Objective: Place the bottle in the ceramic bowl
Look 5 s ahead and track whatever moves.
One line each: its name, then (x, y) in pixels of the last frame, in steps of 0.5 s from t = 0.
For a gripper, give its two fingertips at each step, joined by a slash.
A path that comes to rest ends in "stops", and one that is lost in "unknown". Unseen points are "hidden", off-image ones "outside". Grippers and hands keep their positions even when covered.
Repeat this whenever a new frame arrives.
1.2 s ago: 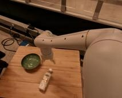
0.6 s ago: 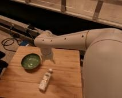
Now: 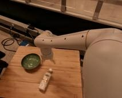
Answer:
small bottle with white label: (45, 80) (45, 80) (45, 80) (45, 80) (45, 80) (45, 80) (45, 80) (45, 80) (46, 81) (48, 81) (50, 82)
robot's right gripper: (43, 64)/(55, 63) (43, 64)/(55, 63) (43, 63)/(55, 62) (39, 63)/(50, 60) (44, 66)/(54, 63) (48, 70)/(59, 67) (46, 71)/(57, 68) (45, 73)/(55, 70) (45, 74)/(56, 72) (46, 77)/(53, 75) (49, 76)/(50, 75)

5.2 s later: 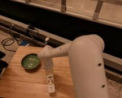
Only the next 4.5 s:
small bottle with white label: (51, 82) (52, 74) (51, 66) (46, 63) (43, 60) (42, 58) (38, 51) (30, 47) (30, 50) (30, 50)
robot's right gripper: (50, 73)/(51, 73) (49, 64)/(50, 64) (48, 58)/(48, 57) (42, 53)/(43, 53) (38, 52)/(38, 52) (38, 52)/(39, 52) (32, 44)/(33, 43) (22, 39)/(22, 39) (21, 43)/(22, 43) (19, 45)/(23, 42)

